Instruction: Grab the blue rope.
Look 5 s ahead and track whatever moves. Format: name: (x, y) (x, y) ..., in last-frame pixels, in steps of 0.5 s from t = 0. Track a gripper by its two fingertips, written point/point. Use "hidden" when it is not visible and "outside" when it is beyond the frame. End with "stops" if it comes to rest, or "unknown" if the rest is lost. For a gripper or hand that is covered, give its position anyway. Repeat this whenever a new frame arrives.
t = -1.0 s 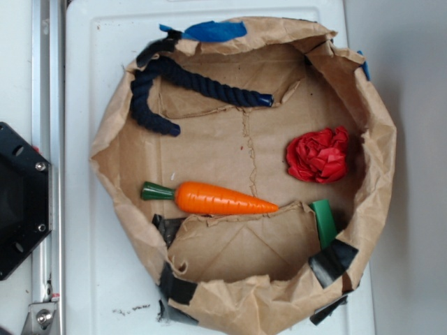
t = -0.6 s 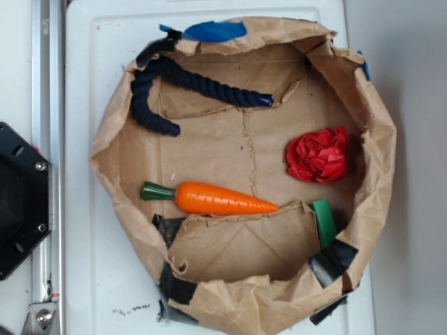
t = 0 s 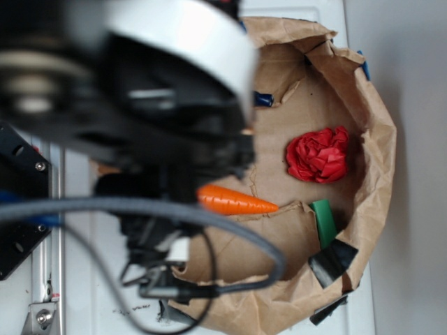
robot's right gripper: (148, 104)/(156, 209) (298, 117)/(270, 194) (305, 103)/(273, 174) (292, 104)/(260, 163) (281, 105)/(247, 155) (262, 93)/(225, 138) (254, 91)/(214, 134) (251, 70)/(213, 116) (200, 80)/(156, 134) (181, 103)/(142, 164) (184, 102)/(153, 165)

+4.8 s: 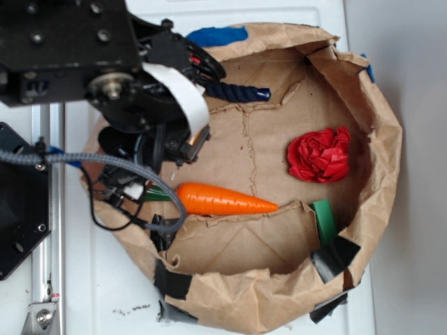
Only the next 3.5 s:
robot's right gripper: (183, 104)/(148, 166) (188, 100)/(162, 162) (219, 87)/(197, 149) (235, 60)/(219, 121) (241, 44)/(225, 104) (253, 40)/(239, 98) (238, 71)/(224, 124) (241, 85)/(233, 115)

